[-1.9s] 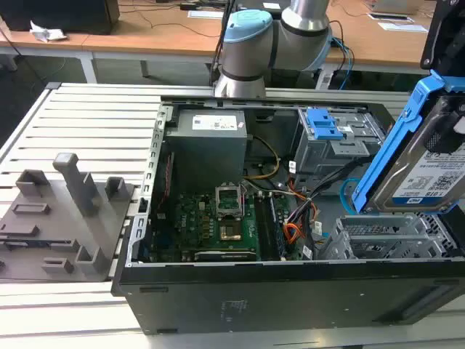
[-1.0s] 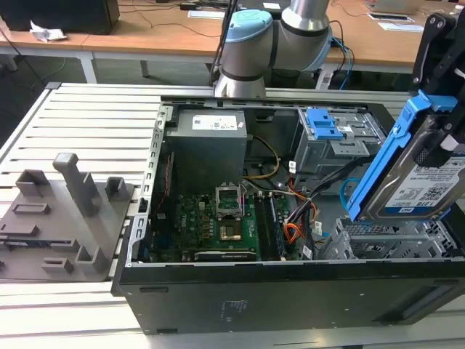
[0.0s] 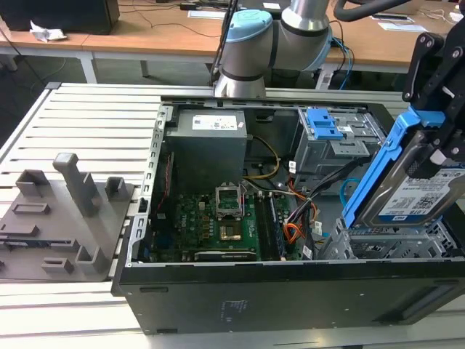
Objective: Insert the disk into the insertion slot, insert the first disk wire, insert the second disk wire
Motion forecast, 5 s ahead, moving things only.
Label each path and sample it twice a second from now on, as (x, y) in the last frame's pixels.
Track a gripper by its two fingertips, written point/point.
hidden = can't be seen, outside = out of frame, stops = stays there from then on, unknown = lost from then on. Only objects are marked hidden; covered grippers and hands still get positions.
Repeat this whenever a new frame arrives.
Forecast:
hard disk in blue caddy: (416, 173) (412, 178) (410, 182) (409, 182) (409, 177) (411, 170) (411, 170) (411, 176) (411, 181) (411, 187) (406, 195)
gripper: (401, 154)/(413, 173) (398, 158)/(410, 177) (395, 163)/(406, 182) (393, 163)/(404, 182) (386, 152)/(397, 169) (392, 148)/(402, 164) (398, 150)/(409, 167) (400, 156)/(411, 174) (399, 164)/(410, 182) (396, 168)/(406, 186) (390, 177)/(400, 194)

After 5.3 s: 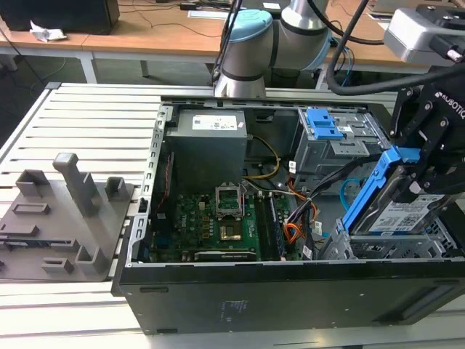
hard disk in blue caddy: (403, 199) (398, 205) (394, 209) (392, 211) (387, 218) (371, 241) stops
gripper: (387, 181)/(396, 199) (383, 187)/(392, 205) (379, 192)/(388, 210) (377, 195)/(386, 212) (377, 195)/(386, 213) (376, 193)/(387, 215) (379, 200)/(383, 208) (381, 204)/(381, 205) (382, 204)/(382, 205) (380, 211)/(380, 211) (377, 216)/(377, 216)

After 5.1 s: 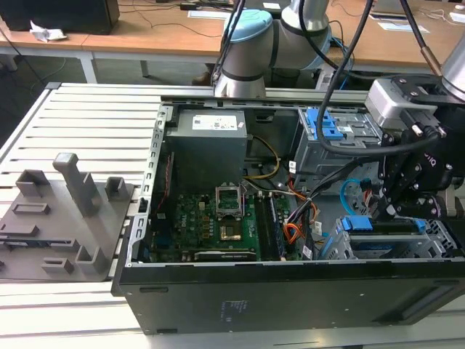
gripper: (377, 217)/(377, 217) (375, 221)/(375, 222) (375, 222)/(375, 222) (375, 222)/(375, 222) (375, 222)/(375, 222) (372, 215)/(378, 229) (373, 212)/(380, 229) (380, 202)/(388, 219) (380, 202)/(388, 219) (379, 199)/(387, 216) (375, 192)/(383, 208)

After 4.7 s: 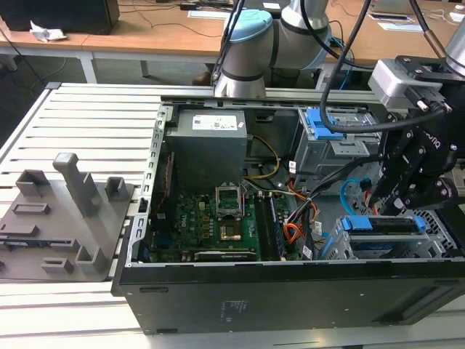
gripper: (377, 196)/(385, 212) (374, 191)/(382, 207) (372, 185)/(380, 200) (376, 181)/(384, 196) (377, 176)/(385, 191) (374, 180)/(381, 194) (374, 183)/(381, 196) (376, 188)/(378, 192) (376, 188)/(378, 192) (381, 188)/(383, 192) (384, 192)/(386, 196)

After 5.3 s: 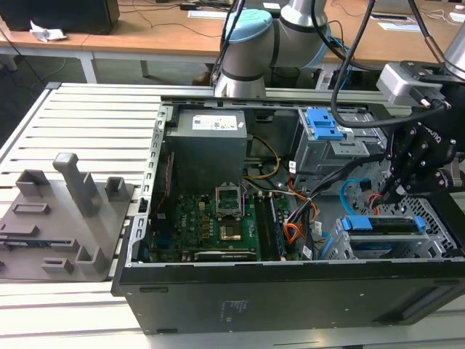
multicoloured disk power wire with black connector: (376, 203) (377, 204) (378, 205) (380, 207) (381, 208) (382, 210) stops
gripper: (385, 194)/(387, 198) (387, 198)/(389, 202) (388, 201)/(391, 205) (390, 205)/(392, 209) (391, 206)/(393, 211) (393, 210)/(395, 215) (394, 213)/(397, 217) (395, 214)/(397, 218) (394, 216)/(396, 220) (393, 216)/(396, 222) (399, 206)/(404, 215)

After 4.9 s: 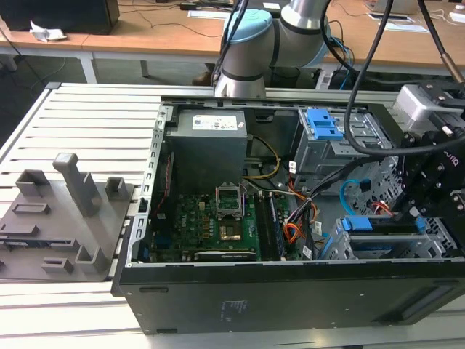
gripper: (398, 208)/(403, 217) (407, 196)/(412, 205) (410, 199)/(410, 199) (410, 199)/(410, 199) (408, 199)/(408, 199) (384, 199)/(384, 199) (383, 199)/(383, 199) (383, 199)/(383, 199) (383, 199)/(383, 199) (379, 191)/(387, 207) (378, 192)/(389, 208)

